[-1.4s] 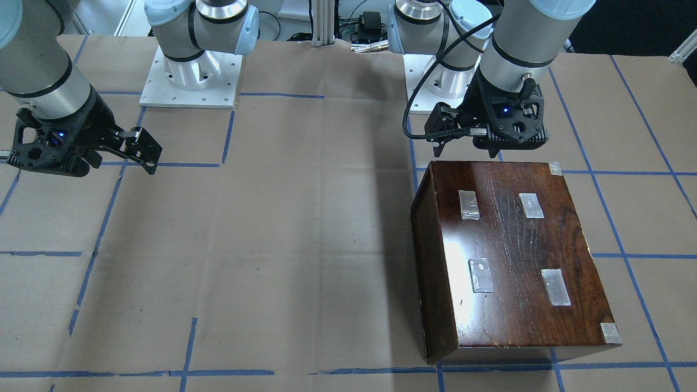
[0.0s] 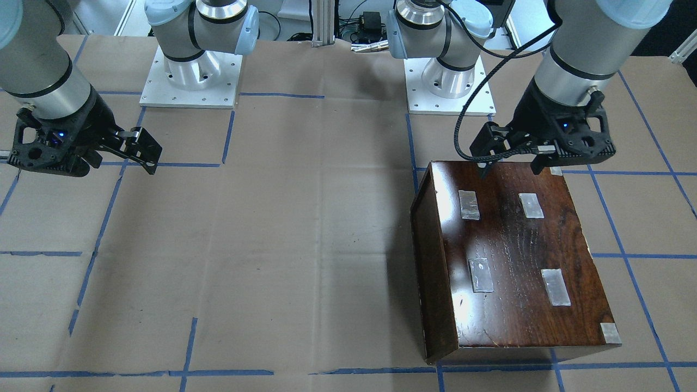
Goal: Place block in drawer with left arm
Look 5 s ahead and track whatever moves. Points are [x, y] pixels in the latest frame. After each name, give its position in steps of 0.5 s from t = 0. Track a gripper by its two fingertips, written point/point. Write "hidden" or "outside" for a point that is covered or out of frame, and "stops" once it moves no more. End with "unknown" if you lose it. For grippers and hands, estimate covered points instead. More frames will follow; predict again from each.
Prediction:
light wooden drawer: hidden hidden hidden hidden hidden hidden hidden hidden [531, 261] [538, 261] [547, 261]
robot's left gripper: [530, 171]/[480, 173] [586, 181]/[538, 184] [635, 200]/[592, 199] [647, 206]/[610, 200] [638, 212]/[604, 205] [622, 226]/[590, 220] [610, 239]/[580, 234] [607, 249]/[577, 244] [609, 258]/[579, 253] [622, 264]/[590, 259] [632, 261]/[601, 257]

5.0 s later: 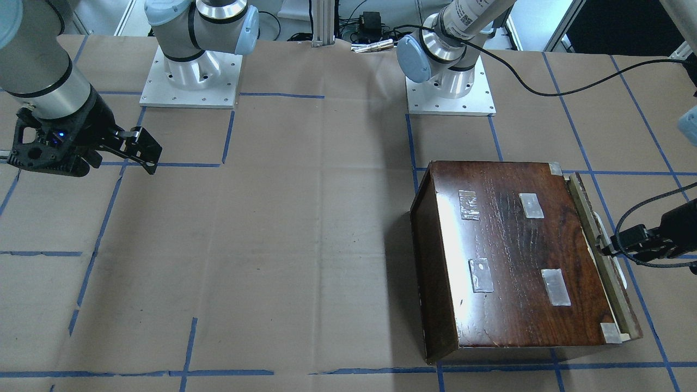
light wooden drawer: [548, 261] [561, 260] [573, 259] [581, 260] [587, 260] [594, 261] stops
robot's left gripper: [633, 261]/[602, 256] [653, 257]/[622, 253] [663, 257]/[632, 253] [680, 256]/[648, 252] [695, 256]/[661, 253] outside/[692, 252] outside outside outside outside outside

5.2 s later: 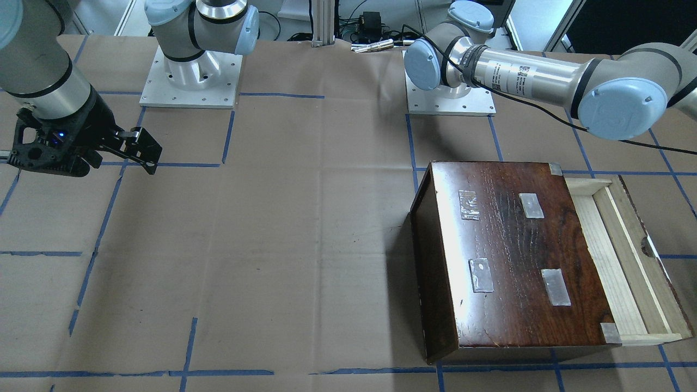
yellow block: hidden hidden hidden hidden [687, 230] [642, 212] [615, 207] [607, 213] [600, 218] [594, 220] [589, 221]
robot's left gripper: outside outside outside outside outside/[675, 235] [635, 210]/[612, 212] [613, 209]/[591, 211] [603, 219]/[582, 221] [600, 220]/[579, 222] [612, 218]/[579, 221] [633, 203]/[594, 208]

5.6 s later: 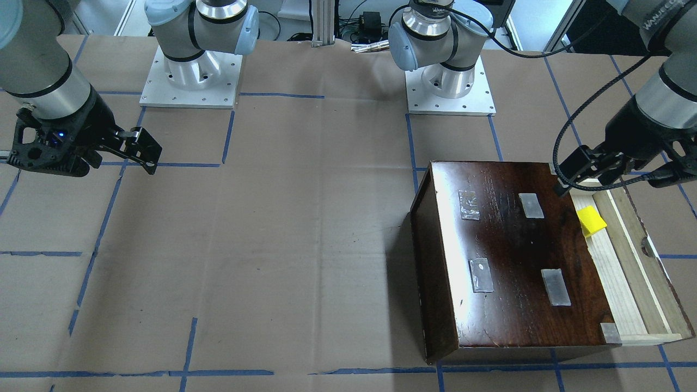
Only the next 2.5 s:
robot's left gripper: [600, 185]/[558, 193] [539, 163]/[494, 172] [498, 146]/[450, 151] [491, 146]/[443, 148] stops

